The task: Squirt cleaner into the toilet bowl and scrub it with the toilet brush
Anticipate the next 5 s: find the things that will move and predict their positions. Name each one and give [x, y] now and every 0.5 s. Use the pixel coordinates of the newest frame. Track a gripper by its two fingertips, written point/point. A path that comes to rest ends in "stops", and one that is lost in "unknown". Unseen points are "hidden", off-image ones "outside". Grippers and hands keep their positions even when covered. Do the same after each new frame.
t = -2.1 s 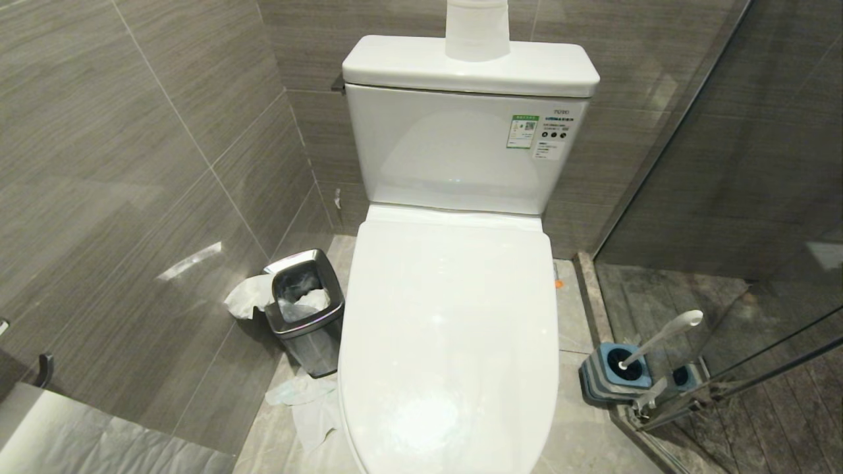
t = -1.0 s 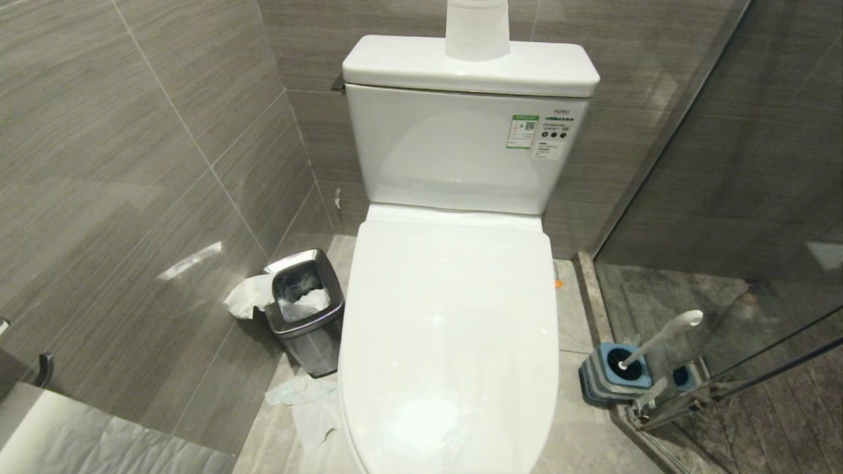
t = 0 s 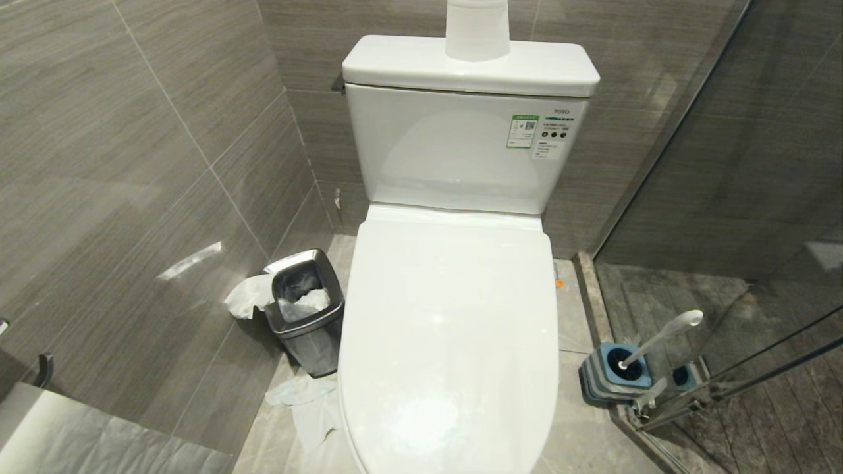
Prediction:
robot's left gripper: outside [32, 44]/[35, 44] [110, 93]/[113, 94] [174, 135]/[176, 135] [195, 151]/[197, 151] [202, 161]/[204, 161] [210, 182]/[212, 182] [217, 192]/[219, 193] [227, 210]/[228, 210] [236, 233]/[237, 233] [242, 248]/[244, 248]

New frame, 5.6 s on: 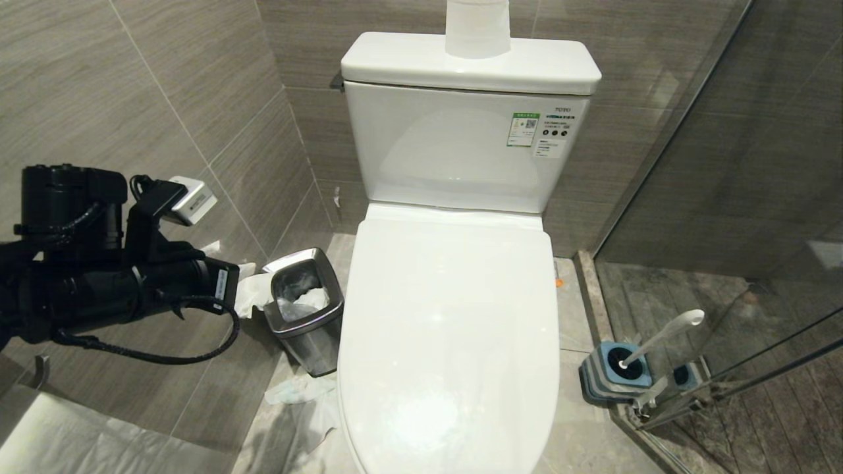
robot's left gripper: [249, 270]/[250, 271] [254, 282]/[255, 283] [257, 299]/[259, 300] [262, 317]/[264, 317] [267, 331]/[269, 331] [267, 339]/[268, 339] [266, 345]/[267, 345] [269, 355]/[270, 355] [269, 357]/[271, 357] [276, 367]/[278, 367] [291, 376]/[293, 376]

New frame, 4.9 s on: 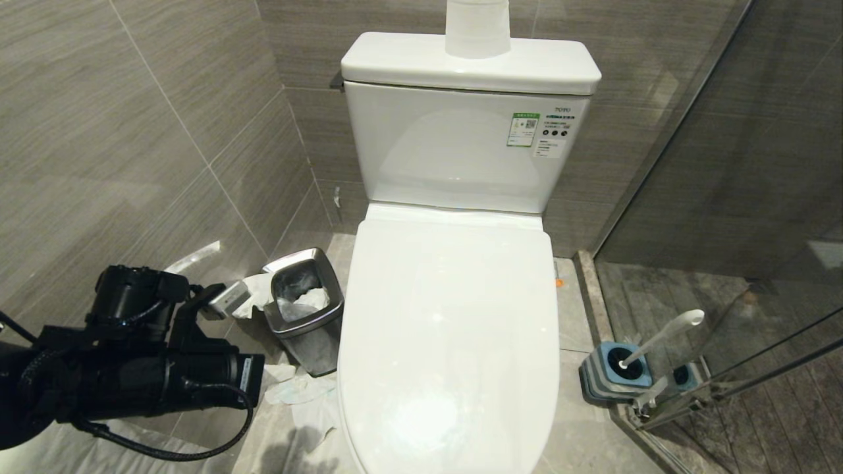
robot's left gripper: [289, 375]/[290, 375] [300, 386]/[301, 386] [313, 385]/[314, 385] [302, 376]/[303, 376] [306, 376]/[307, 376] [308, 380]/[309, 379] [304, 380]/[305, 379] [303, 383]/[304, 382] stops

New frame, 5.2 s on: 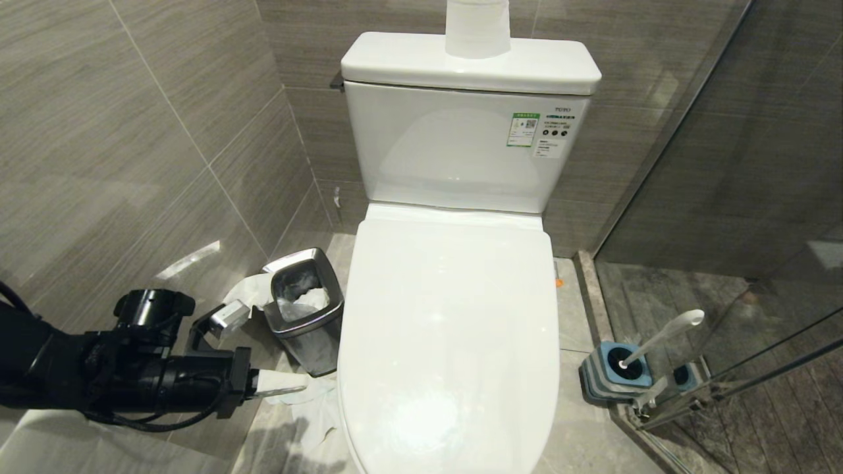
robot's left gripper: [303, 387]/[304, 387] [304, 390]/[305, 389] [305, 392]/[306, 391] [300, 395]/[309, 386] [299, 399]/[312, 378] [304, 400]/[321, 379] [318, 398]/[336, 381] [325, 401]/[346, 391] [337, 405]/[358, 397] [340, 403]/[362, 396] [350, 403]/[374, 402]

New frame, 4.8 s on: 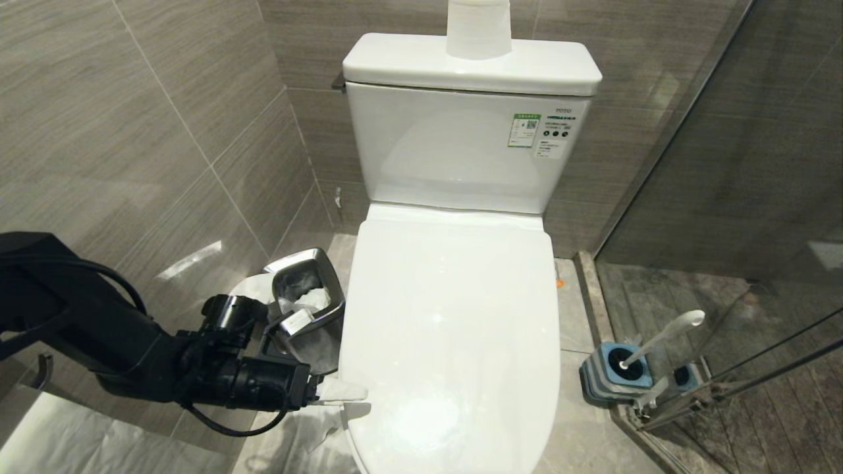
white toilet lid and seat: [449, 350] [449, 350] [452, 350] [453, 350] [453, 349] [455, 347] [457, 344] [459, 335] [461, 317] [464, 289] [465, 269]
robot's left gripper: [345, 402]/[369, 399] [355, 409]/[379, 409] [364, 415]/[381, 410] [361, 398]/[366, 392] [357, 386]/[358, 382] [358, 374]/[357, 371] [356, 364]/[353, 365] [361, 359]/[356, 361] [371, 334]/[364, 337] [369, 299]/[359, 288] [368, 279]/[357, 263]

